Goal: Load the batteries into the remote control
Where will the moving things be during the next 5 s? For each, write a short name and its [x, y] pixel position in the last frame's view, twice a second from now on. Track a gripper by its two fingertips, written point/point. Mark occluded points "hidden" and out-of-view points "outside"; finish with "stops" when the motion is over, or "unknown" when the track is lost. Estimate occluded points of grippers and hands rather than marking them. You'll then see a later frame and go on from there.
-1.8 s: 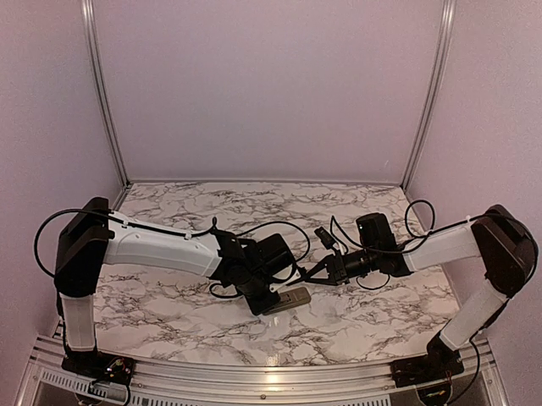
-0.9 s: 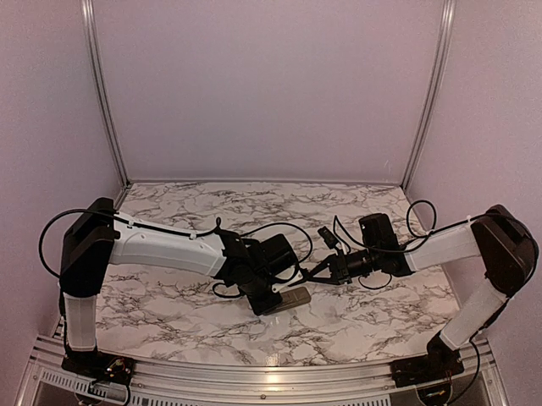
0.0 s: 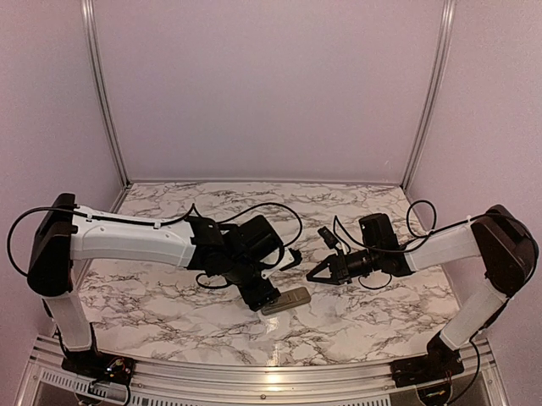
robot's left gripper: [261, 277]/[274, 302] [238, 277]/[251, 289] [246, 290]/[257, 300] [251, 292]/[262, 302] [254, 292]/[264, 302] [257, 293]/[267, 303] [257, 294]/[267, 305] [250, 292]/[261, 303] [246, 291]/[258, 302] stops
robot's right gripper: [308, 277]/[308, 277] [296, 279]/[297, 279] [288, 286]/[288, 286] [287, 286]/[287, 286] [287, 286]/[287, 287] [287, 287]/[287, 287] [287, 287]/[287, 287] [284, 290]/[284, 290] [279, 299]/[279, 299] [273, 295]/[273, 295] [274, 300]/[274, 300]

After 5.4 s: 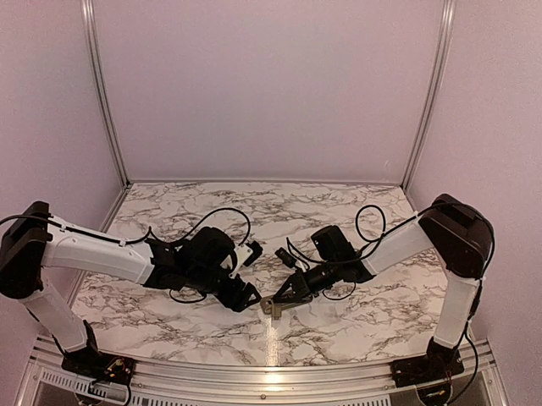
grey battery cover: [276, 310] hidden hidden hidden hidden hidden hidden hidden [282, 319] stops
robot's left gripper: [242, 285]/[260, 300] [260, 303]/[284, 315] [265, 303]/[287, 310] [262, 308]/[284, 314] [268, 306]/[288, 313] [267, 310]/[280, 314] [265, 313]/[272, 316] [265, 307]/[265, 307] [256, 309]/[271, 323] [270, 321]/[278, 339] [268, 310]/[276, 327]
robot's right gripper: [274, 300]/[274, 300] [274, 300]/[274, 300] [274, 300]/[274, 300] [274, 300]/[274, 300] [274, 300]/[274, 300] [274, 300]/[274, 300] [274, 300]/[274, 300] [274, 295]/[274, 295] [284, 287]/[285, 287] [298, 285]/[299, 285] [299, 286]/[300, 286]

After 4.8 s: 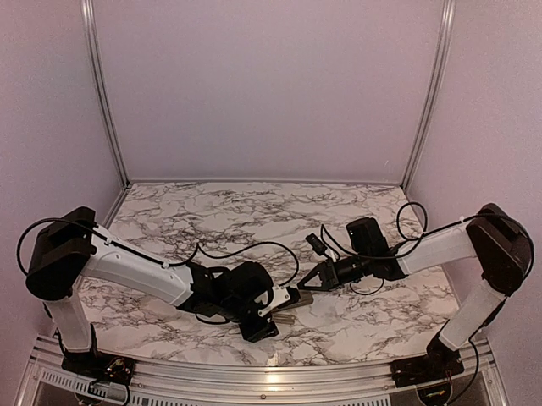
grey battery cover: [283, 319] [283, 323] [285, 325] [285, 325] [284, 325] [279, 321] [272, 306] [276, 295] [277, 299] [278, 299] [281, 299]
robot's left gripper: [269, 317]/[277, 334] [268, 312]/[275, 328] [269, 320]/[272, 334] [272, 307]/[276, 327] [277, 317]/[277, 335] [269, 320]/[270, 329] [258, 300]/[260, 309] [268, 292]/[271, 300] [266, 295]/[269, 303] [268, 295]/[271, 303] [270, 296]/[274, 303]
robot's right gripper: [299, 286]/[300, 286] [299, 286]/[300, 286] [299, 287]/[300, 287] [308, 305]/[308, 305] [303, 317]/[303, 317] [303, 322]/[303, 322] [306, 308]/[307, 308] [306, 285]/[309, 286] [308, 288]/[312, 288] stops

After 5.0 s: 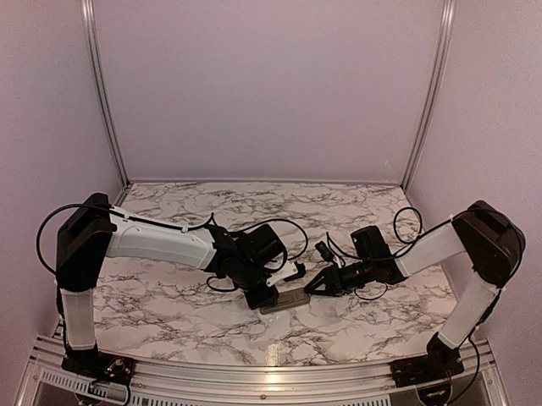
grey remote control: [285, 300] [284, 300] [281, 300] [280, 301] [278, 302] [273, 304] stops
grey battery cover: [281, 299] [279, 298] [278, 298] [273, 298] [270, 299] [268, 300] stops
robot's left gripper: [270, 296]/[274, 304] [269, 295]/[272, 303] [267, 297]/[270, 304] [261, 297]/[264, 305] [258, 297]/[262, 304] [255, 299]/[259, 306] [257, 298]/[260, 304] [256, 300]/[259, 307] [257, 302]/[260, 308] [256, 299]/[262, 311] [254, 293]/[263, 310]
robot's right gripper: [306, 289]/[311, 290] [305, 289]/[310, 290] [305, 290]/[310, 292] [299, 280]/[304, 282] [292, 291]/[297, 292] stops

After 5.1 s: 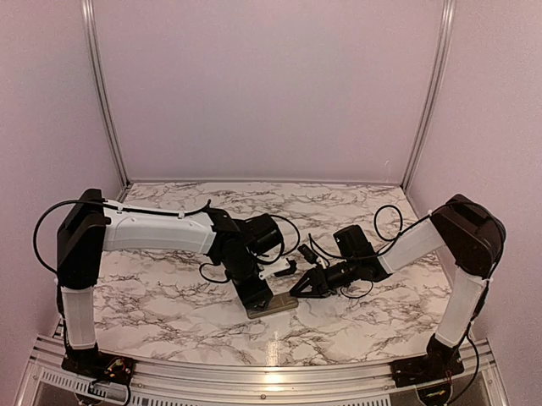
robot's left gripper: [255, 290]/[264, 308] [252, 279]/[261, 296] [251, 283]/[259, 298] [250, 289]/[257, 303] [250, 290]/[258, 304] [237, 242]/[260, 269] [212, 266]/[242, 271] [222, 296]/[251, 294] [228, 304]/[254, 301] [234, 304]/[259, 302] [234, 306]/[256, 304]
robot's right gripper: [291, 293]/[295, 295] [291, 293]/[295, 295] [291, 293]/[295, 295] [291, 293]/[295, 295] [291, 293]/[296, 294] [297, 264]/[301, 265] [269, 287]/[272, 286] [264, 305]/[268, 304] [262, 306]/[267, 305] stops

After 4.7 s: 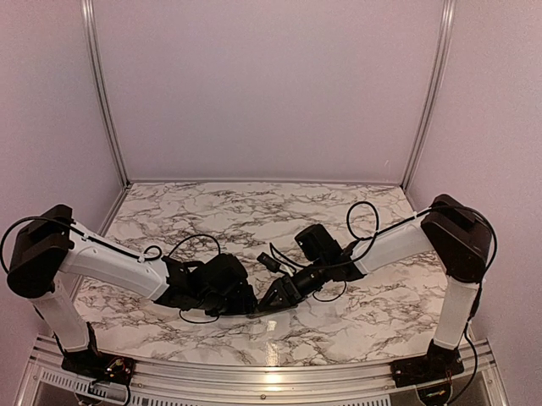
robot's left gripper: [233, 306]/[257, 303] [235, 305]/[255, 304] [236, 304]/[252, 304] [239, 304]/[251, 304] [235, 304]/[254, 305] [234, 305]/[256, 306] [234, 306]/[254, 305] [236, 304]/[253, 305] [229, 273]/[258, 285] [258, 278]/[275, 305] [262, 299]/[269, 318]
robot's right gripper: [260, 308]/[267, 307] [259, 308]/[267, 307] [259, 308]/[267, 306] [259, 307]/[266, 306] [259, 307]/[266, 306] [257, 302]/[265, 301] [256, 305]/[263, 303] [257, 304]/[265, 301] [274, 250]/[286, 242] [312, 215]/[332, 203] [315, 233]/[335, 221]

